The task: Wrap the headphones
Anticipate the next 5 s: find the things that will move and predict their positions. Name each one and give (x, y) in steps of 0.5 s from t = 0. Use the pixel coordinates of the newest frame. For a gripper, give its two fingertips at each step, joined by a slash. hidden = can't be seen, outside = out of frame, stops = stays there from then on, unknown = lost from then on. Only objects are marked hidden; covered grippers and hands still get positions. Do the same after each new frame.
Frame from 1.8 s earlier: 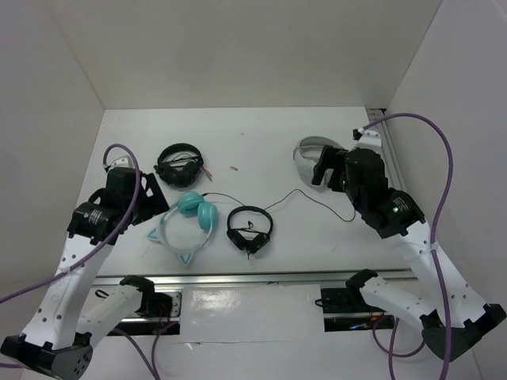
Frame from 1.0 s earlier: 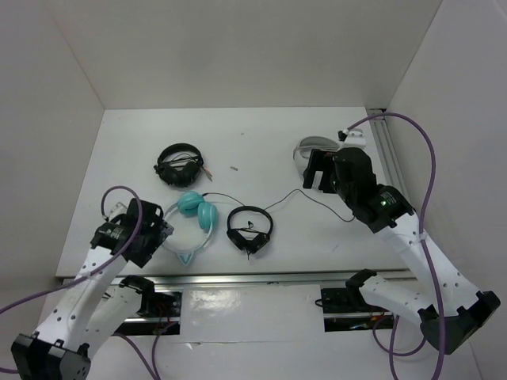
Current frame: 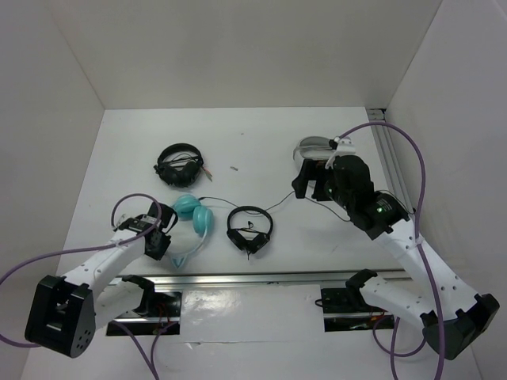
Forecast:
teal cat-ear headphones with cable: (182, 229) (183, 228) (194, 182) (211, 156) (214, 155) (207, 156) (222, 183) (251, 222) (251, 230) (249, 247) (251, 211)
robot's left gripper: (161, 254)/(163, 249) (163, 251)/(165, 249) (161, 199)/(164, 198) (178, 164)/(181, 163) (182, 168)/(185, 167) (172, 160)/(174, 159) (186, 176)/(189, 176) (231, 199)/(233, 201) (230, 202)/(232, 204) (234, 210)/(235, 213) (228, 192)/(230, 194)
robot's right gripper: (293, 183)/(320, 182) (290, 181)/(316, 180) (273, 193)/(294, 185) (265, 197)/(282, 182) (272, 192)/(277, 188) (285, 184)/(285, 184) (288, 153)/(288, 153) (272, 182)/(272, 182) (270, 186)/(270, 186) (259, 188)/(262, 184) (241, 197)/(244, 192)

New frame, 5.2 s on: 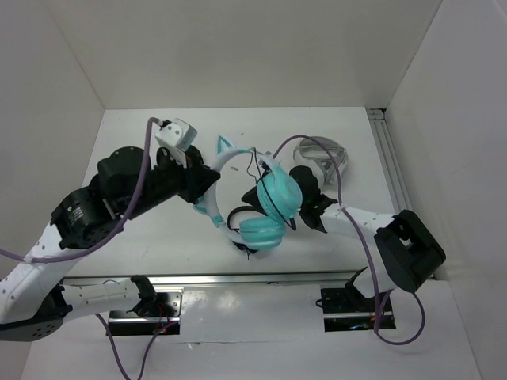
teal cat-ear headphones with cable: (252, 196) (232, 151) (212, 124) (217, 162) (233, 209) (248, 227) (240, 227) (248, 192) (233, 168) (226, 161) (217, 156)
robot's left gripper: (217, 171)/(220, 173) (187, 149)/(190, 148) (171, 136)/(174, 135) (181, 156)/(184, 156) (203, 202)/(206, 203) (213, 213)/(216, 214) (207, 208)/(210, 210) (209, 175)/(212, 176) (189, 164)/(192, 164) (182, 160)/(185, 159) (173, 159)/(177, 159)
robot's right gripper: (241, 198)/(243, 196) (247, 203)/(247, 203) (241, 217)/(241, 217) (242, 197)/(242, 197) (269, 174)/(269, 174) (279, 162)/(279, 162) (251, 168)/(251, 168) (231, 189)/(233, 187) (226, 191)/(227, 191) (226, 192)/(227, 191) (225, 196)/(227, 195)

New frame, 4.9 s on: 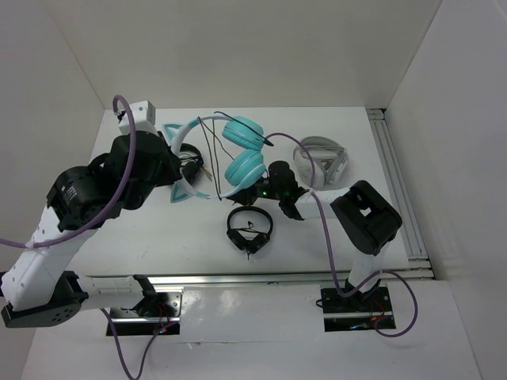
teal cat-ear headphones with cable: (218, 157) (209, 150) (201, 145) (219, 177) (226, 224) (231, 228) (232, 227) (240, 214) (244, 211) (247, 211) (250, 214)
robot's left gripper: (175, 160)/(179, 159) (171, 159)/(174, 158) (155, 146)/(158, 145) (182, 169)/(185, 169) (200, 210)/(202, 211) (205, 214)/(207, 215) (201, 214)/(204, 215) (208, 205)/(211, 206) (212, 204)/(215, 205) (215, 199)/(218, 200) (217, 199)/(220, 200)
robot's right gripper: (226, 196)/(227, 194) (227, 198)/(228, 197) (218, 216)/(218, 216) (212, 216)/(212, 216) (246, 204)/(246, 204) (245, 194)/(245, 194) (235, 200)/(235, 199) (257, 184)/(257, 184) (257, 178)/(257, 178) (254, 176)/(254, 176) (253, 177)/(253, 177)

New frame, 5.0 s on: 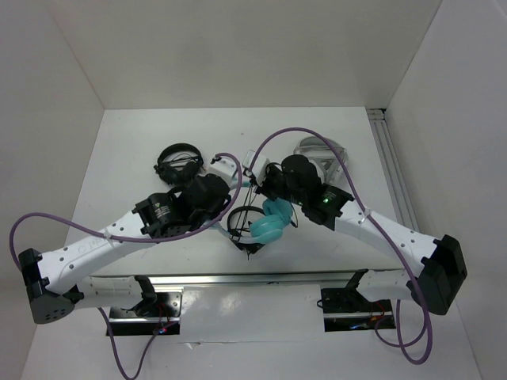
teal cat-ear headphones with cable: (250, 214) (253, 221) (248, 223) (241, 232) (234, 237) (234, 224) (246, 185) (257, 155) (250, 161) stops
robot's left gripper: (217, 199)/(220, 200) (223, 202)/(225, 203) (214, 204)/(217, 205) (214, 201)/(216, 202) (205, 214)/(207, 216) (203, 207)/(205, 208) (214, 172)/(217, 173) (229, 147)/(232, 147) (221, 159)/(224, 159) (218, 164)/(228, 163) (204, 136)/(229, 134)
robot's right gripper: (253, 177)/(253, 177) (255, 177)/(256, 174) (262, 173)/(266, 167) (262, 176)/(267, 170) (275, 167)/(284, 158) (274, 146)/(301, 133) (290, 143)/(321, 136) (288, 154)/(318, 147) (286, 158)/(315, 148) (282, 160)/(311, 150) (286, 158)/(316, 150)

